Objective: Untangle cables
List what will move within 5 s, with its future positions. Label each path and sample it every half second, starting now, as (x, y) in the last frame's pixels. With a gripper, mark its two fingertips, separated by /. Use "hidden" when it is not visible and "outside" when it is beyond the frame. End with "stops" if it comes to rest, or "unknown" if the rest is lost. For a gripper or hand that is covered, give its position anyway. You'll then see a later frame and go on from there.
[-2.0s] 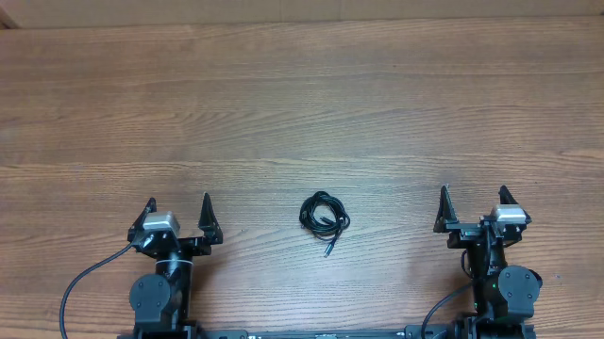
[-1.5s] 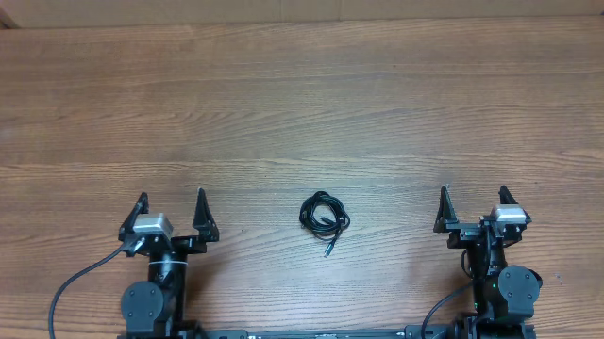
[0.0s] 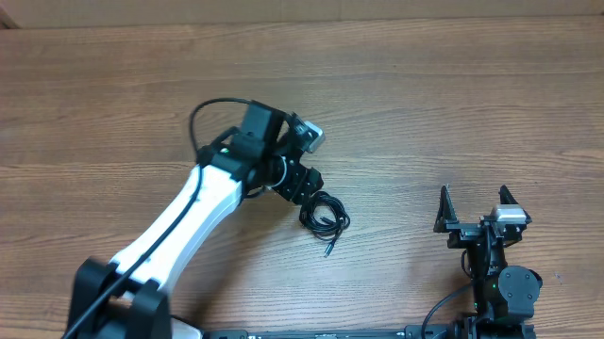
coiled black cable bundle: (325, 218) (315, 204) (305, 191) (294, 178) (290, 172) (290, 172) (291, 173) (294, 175) (299, 166) (305, 141) (307, 149)
robot's left gripper: (296, 167)/(320, 185) (308, 199)/(318, 206) (287, 163)/(287, 163) (266, 136)/(299, 141) (243, 121)/(282, 129) (280, 116)/(289, 135) (277, 129)/(283, 153) (286, 152)/(290, 168) (294, 148)/(294, 149) (265, 145)/(299, 147) (269, 136)/(290, 138)
robot's right gripper: (446, 188)/(499, 187) (446, 188)/(499, 187) (446, 188)/(499, 187) (446, 188)/(499, 187) (446, 188)/(499, 187) (446, 188)/(499, 187) (446, 188)/(499, 187) (446, 188)/(499, 187) (446, 188)/(499, 187) (442, 189)/(494, 186) (428, 192)/(455, 191)

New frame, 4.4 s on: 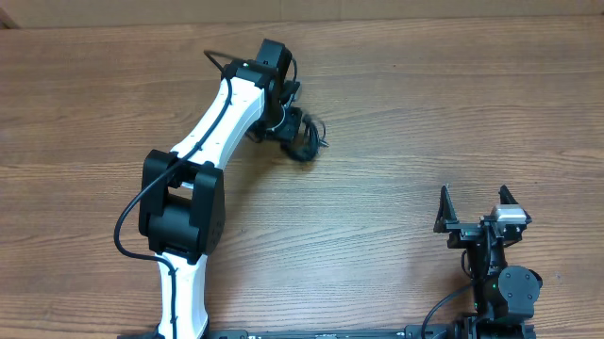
coiled black cable bundle: (305, 139) (307, 150) (306, 147) (305, 150) (303, 152) (307, 151) (310, 149) (315, 150) (325, 157) (334, 148) (339, 145)
robot's left gripper: (276, 139)/(294, 141) (269, 138)/(288, 140) (274, 141)/(289, 142) (287, 144)/(287, 144) (277, 145)/(278, 145) (283, 125)/(283, 125) (301, 119)/(301, 120) (312, 128)/(312, 129) (326, 136)/(326, 137) (329, 137)/(329, 137) (336, 132)/(336, 132)
robot's right gripper: (446, 188)/(499, 187) (428, 192)/(459, 190) (428, 192)/(449, 193) (429, 194)/(442, 194) (413, 205)/(433, 212) (403, 177)/(418, 182) (363, 168)/(377, 166) (353, 153)/(362, 150) (341, 152)/(341, 152) (346, 155)/(346, 155) (343, 158)/(350, 159)

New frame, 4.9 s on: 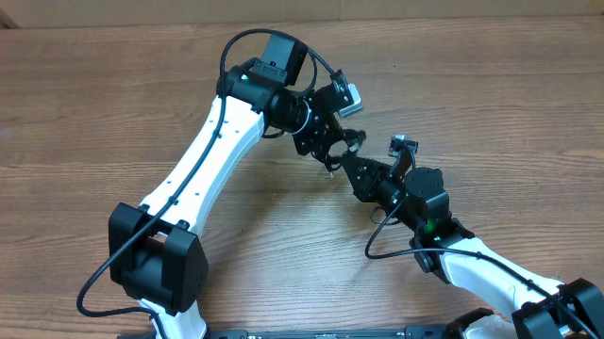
coiled black cable bundle: (341, 148) (334, 132) (326, 138) (302, 168) (302, 197) (303, 202) (303, 202) (308, 202) (305, 181) stops
robot's left gripper: (340, 135)/(340, 135) (333, 116)/(333, 116) (326, 125)/(326, 125) (298, 144)/(298, 145) (294, 135)/(300, 147) (266, 159)/(293, 164) (278, 159)/(292, 173) (302, 190)/(304, 192) (298, 174)/(298, 174) (300, 170)/(300, 171) (301, 166)/(301, 166)
robot's right gripper: (345, 159)/(348, 159) (330, 162)/(348, 164) (336, 156)/(356, 156) (344, 156)/(367, 153) (343, 168)/(365, 158) (361, 160)/(385, 158) (361, 166)/(385, 166) (361, 167)/(385, 168) (356, 173)/(377, 173) (332, 172)/(355, 165) (327, 175)/(349, 165)

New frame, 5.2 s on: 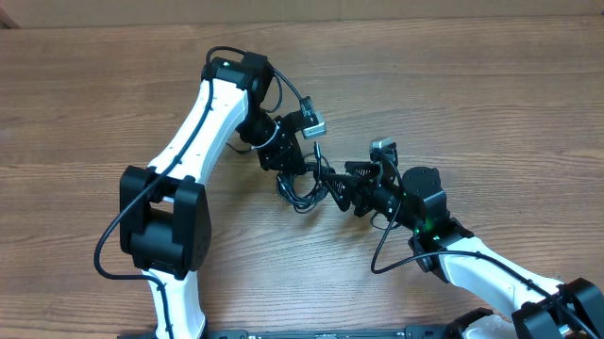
coiled black cable bundle: (303, 185) (312, 186) (301, 147) (293, 120) (310, 137) (321, 154) (323, 158) (325, 159) (327, 157) (329, 149) (333, 153)
robot's left gripper: (304, 171)/(304, 171) (314, 171)/(314, 171) (288, 136)/(289, 136) (279, 111)/(279, 111) (296, 128)/(296, 128) (316, 140)/(316, 140) (315, 147)/(315, 148) (320, 152)/(320, 153) (319, 136)/(319, 136) (325, 139)/(326, 139) (332, 139)/(333, 139)
robot's right gripper: (325, 176)/(346, 165) (332, 167)/(332, 167) (356, 156)/(356, 156) (338, 161)/(360, 158) (331, 154)/(341, 149) (336, 137)/(357, 132) (339, 138)/(354, 134) (345, 137)/(345, 137) (344, 138)/(344, 138) (342, 128)/(342, 128) (357, 126)/(357, 126)

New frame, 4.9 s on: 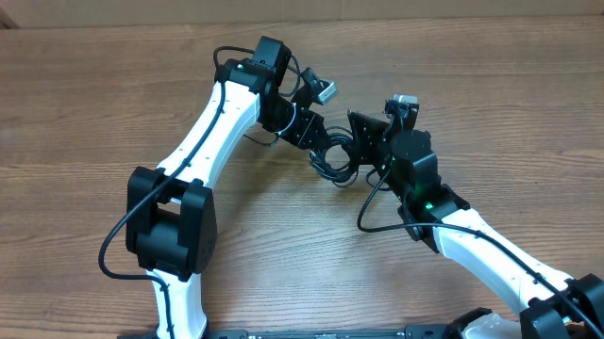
coiled black cable bundle: (335, 155) (327, 143) (326, 134) (320, 130) (321, 135) (323, 137) (323, 135) (326, 134) (328, 134) (338, 142) (347, 147)
robot's left gripper: (329, 142)/(330, 142) (322, 125)/(323, 125) (318, 118)/(318, 118) (309, 113)/(309, 113) (311, 117)/(312, 117) (317, 121)/(318, 121) (319, 113)/(319, 113) (320, 113)/(320, 113) (321, 116)/(321, 116) (335, 116)/(336, 116) (347, 126)/(347, 126)
robot's right gripper: (356, 120)/(356, 120) (340, 138)/(340, 138) (333, 159)/(333, 159) (330, 155)/(351, 158) (339, 138)/(349, 140) (342, 136)/(342, 136) (334, 161)/(334, 161) (332, 138)/(353, 142) (343, 138)/(343, 138) (340, 155)/(340, 155) (349, 145)/(349, 145)

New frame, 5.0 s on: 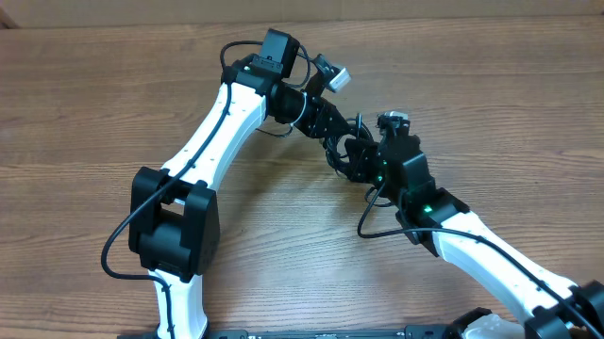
coiled black cable bundle: (347, 147) (337, 134) (307, 116) (327, 124) (331, 126) (332, 124) (332, 125) (333, 126) (328, 129) (319, 133) (311, 137)
robot's left gripper: (347, 126)/(347, 126) (343, 114)/(343, 114) (297, 96)/(297, 96) (314, 108)/(314, 108) (316, 112)/(316, 112) (306, 106)/(306, 106) (319, 92)/(319, 92) (335, 104)/(335, 104) (343, 110)/(343, 110) (321, 107)/(321, 107) (300, 115)/(300, 116)
robot's right gripper: (349, 145)/(349, 145) (335, 143)/(359, 146) (325, 146)/(350, 151) (318, 140)/(330, 156) (343, 145)/(348, 162) (330, 144)/(338, 164) (353, 128)/(366, 142) (357, 117)/(370, 127) (358, 120)/(361, 122) (394, 124)/(394, 124) (432, 123)/(449, 143)

